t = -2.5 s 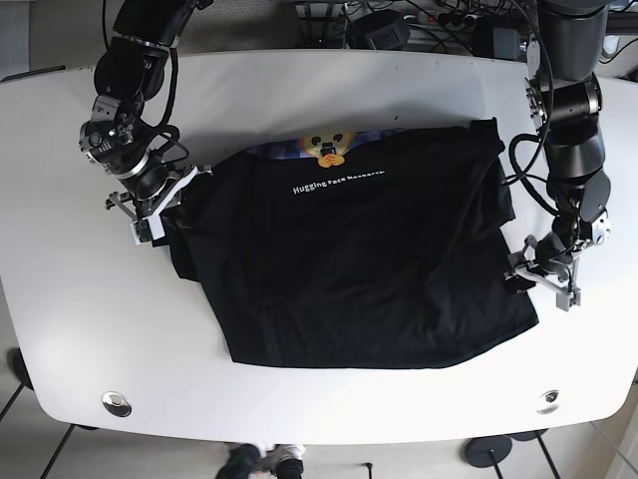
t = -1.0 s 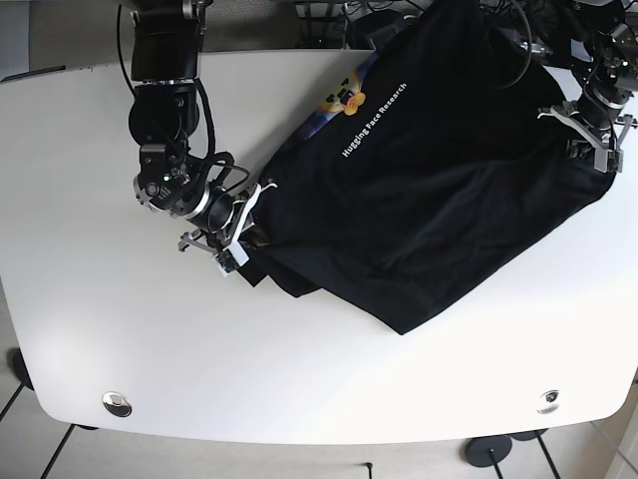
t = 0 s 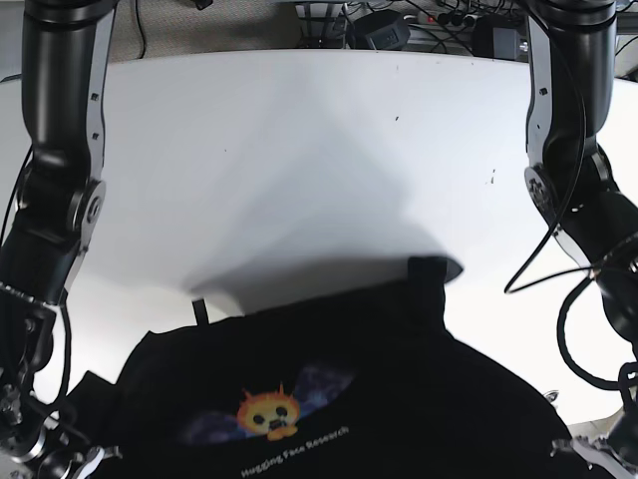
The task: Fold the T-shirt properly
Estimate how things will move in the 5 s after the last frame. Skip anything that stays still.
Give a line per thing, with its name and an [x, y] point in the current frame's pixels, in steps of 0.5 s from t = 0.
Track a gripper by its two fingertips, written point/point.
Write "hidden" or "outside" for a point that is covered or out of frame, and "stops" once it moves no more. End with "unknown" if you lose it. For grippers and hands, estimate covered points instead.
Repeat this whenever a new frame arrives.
black printed T-shirt: [329, 396] [360, 366] [355, 248] [351, 236] [349, 236] [346, 230] [338, 214] [335, 198] [334, 194] stops
robot's left gripper: outside [589, 357]/[587, 357] [562, 192]/[560, 191] [563, 183]/[561, 183] [563, 183]/[561, 183] [563, 183]/[561, 183] [560, 214]/[559, 214] [562, 219]/[560, 219] stops
robot's right gripper: outside [149, 350]/[146, 351] [197, 170]/[194, 171] [223, 206]/[174, 222] [197, 303]/[158, 303] [208, 282]/[199, 282] [165, 195]/[162, 195] [165, 183]/[130, 188] [201, 295]/[157, 298] [261, 292]/[220, 296] [239, 290]/[237, 291]

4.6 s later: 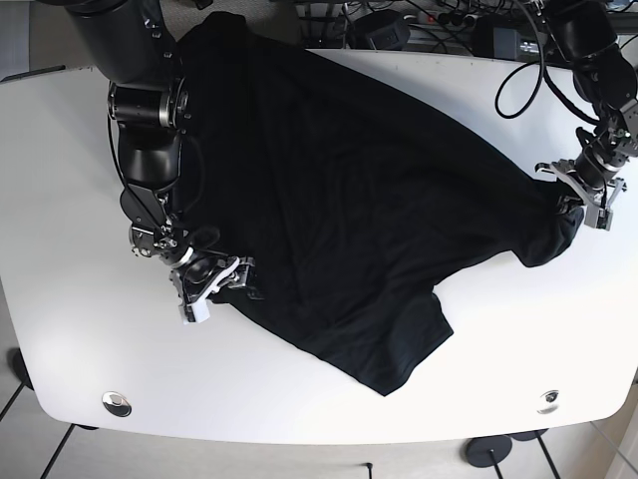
black printed T-shirt: [334, 194] [332, 192] [332, 192] [332, 192] [332, 192] [334, 192] [333, 204] [341, 268] [354, 339] [354, 374] [362, 345]
robot's left gripper: [561, 219]/[559, 219] [561, 218]/[560, 218] [599, 187]/[576, 188] [591, 217]/[571, 222] [584, 215]/[568, 224] [559, 246]/[558, 246] [575, 286]/[575, 286] [596, 466]/[595, 466] [598, 351]/[597, 351] [619, 426]/[618, 426] [611, 389]/[610, 389]
robot's right gripper: [258, 291]/[226, 294] [230, 286]/[228, 286] [231, 282]/[229, 283] [232, 282]/[230, 282] [232, 282]/[230, 282] [218, 285]/[216, 285] [199, 273]/[197, 273] outside [133, 360]/[131, 360] [119, 470]/[116, 470] [92, 394]/[89, 394]

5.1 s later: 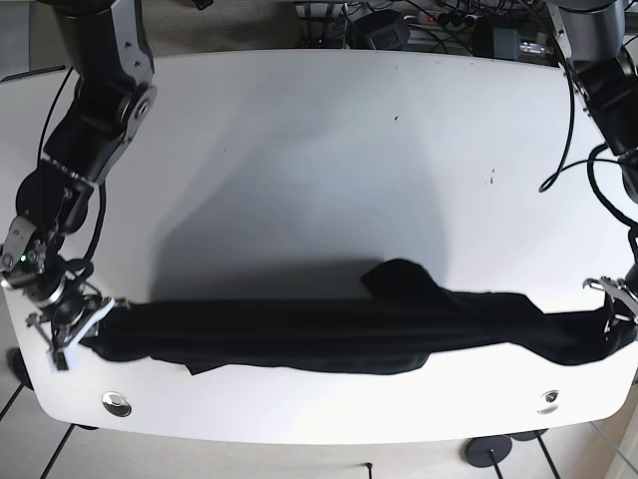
black printed T-shirt: [365, 328] [347, 281] [329, 234] [324, 221] [318, 216] [317, 215] [318, 215] [320, 215] [327, 231] [359, 324] [359, 404]
robot's left gripper: [611, 351]/[610, 351] [601, 225]/[600, 225] [600, 213]/[599, 213] [617, 217]/[591, 215] [610, 239]/[587, 237] [551, 285]/[528, 278] [509, 309]/[483, 308] [442, 305]/[420, 303] [459, 325]/[458, 324] [507, 429]/[506, 428] outside
robot's right gripper: [100, 352]/[98, 352] [133, 178]/[130, 178] [143, 154]/[140, 154] [153, 166]/[112, 169] [158, 195]/[113, 203] [148, 223]/[108, 223] [169, 217]/[149, 216] [159, 219]/[157, 219] [154, 243]/[151, 244] [131, 363]/[128, 364] outside

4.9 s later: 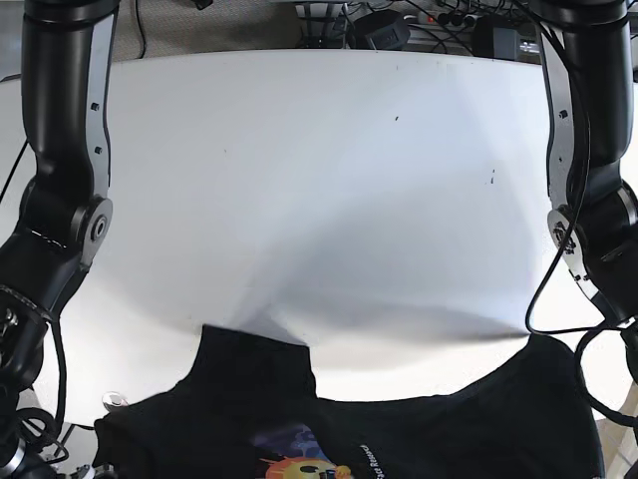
black printed T-shirt: [367, 427] [326, 312] [302, 240] [302, 239] [302, 239] [302, 239] [302, 253] [326, 250] [324, 241] [323, 232] [319, 224]
robot's left gripper: outside [574, 315]/[574, 314] [550, 212]/[548, 211] [453, 290]/[422, 277] [442, 270]/[413, 257] [442, 257]/[438, 255] [519, 267]/[517, 266] [554, 248]/[552, 248] [572, 240]/[570, 240] [553, 244]/[551, 244] [581, 261]/[555, 258]
robot's right gripper: outside [125, 275]/[122, 275] [145, 166]/[143, 166] [145, 176]/[142, 177] [150, 177]/[147, 177] [150, 177]/[147, 177] [150, 177]/[147, 177] [146, 165]/[143, 165] [127, 145]/[124, 145] [127, 121]/[125, 121] [124, 125]/[122, 125]

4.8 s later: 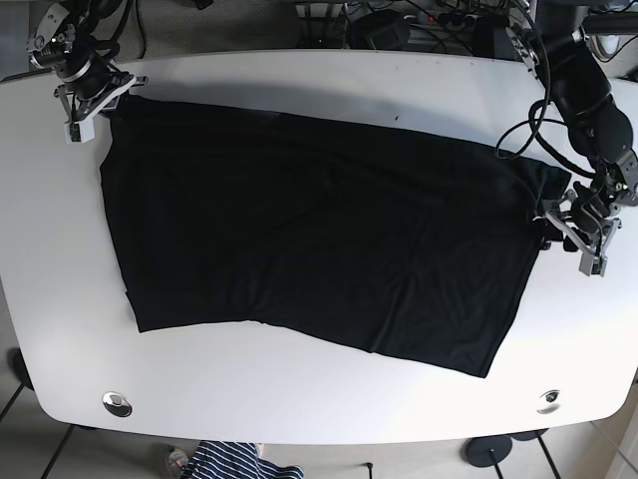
black printed T-shirt: [322, 227] [314, 221] [318, 216] [329, 182] [329, 181] [329, 181] [329, 181] [329, 181] [328, 181] [328, 172] [329, 136]
robot's left gripper: [569, 256]/[544, 254] [550, 233]/[524, 228] [559, 188]/[546, 188] [586, 127]/[568, 124] [570, 213]/[539, 205] [567, 217]/[537, 209] [572, 277]/[535, 291] [535, 287]/[506, 296] [525, 308]/[523, 308] [551, 258]/[549, 258] [560, 176]/[558, 175]
robot's right gripper: [125, 121]/[123, 121] [124, 117]/[113, 116] [121, 108]/[117, 108] [125, 101]/[94, 98] [143, 196]/[93, 200] [164, 278]/[125, 272] [160, 268]/[157, 268] [159, 268]/[157, 268] [140, 282]/[138, 282] [113, 253]/[110, 253] [113, 171]/[110, 171]

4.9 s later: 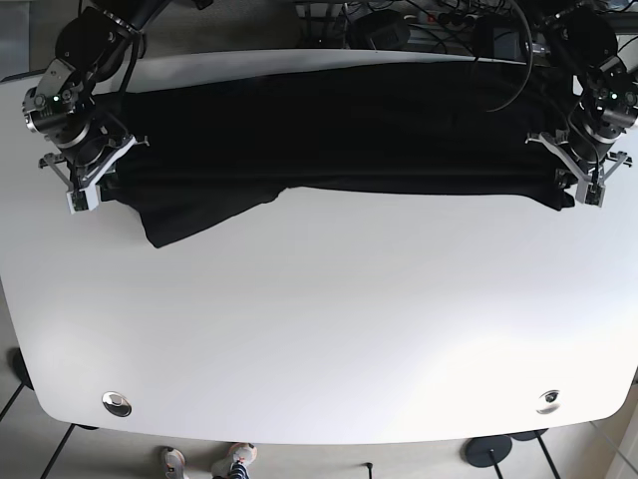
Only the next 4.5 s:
black printed T-shirt: [329, 140] [328, 125] [326, 126] [327, 126] [327, 126] [329, 125] [331, 127] [333, 128] [348, 183] [348, 187]
robot's left gripper: [564, 193]/[562, 193] [575, 148]/[547, 142] [543, 166]/[513, 158] [537, 163]/[510, 159] [538, 163]/[510, 159] [542, 161]/[515, 157] [543, 165]/[517, 161] [544, 166]/[517, 162] [545, 199]/[520, 199] [588, 179]/[559, 185]
robot's right gripper: [112, 187]/[109, 187] [117, 146]/[99, 148] [135, 212]/[88, 213] [174, 213]/[137, 213] [179, 210]/[176, 210] [123, 156]/[120, 156] [125, 158]/[79, 153] [165, 143]/[156, 143] [169, 218]/[161, 218] [168, 219]/[159, 219]

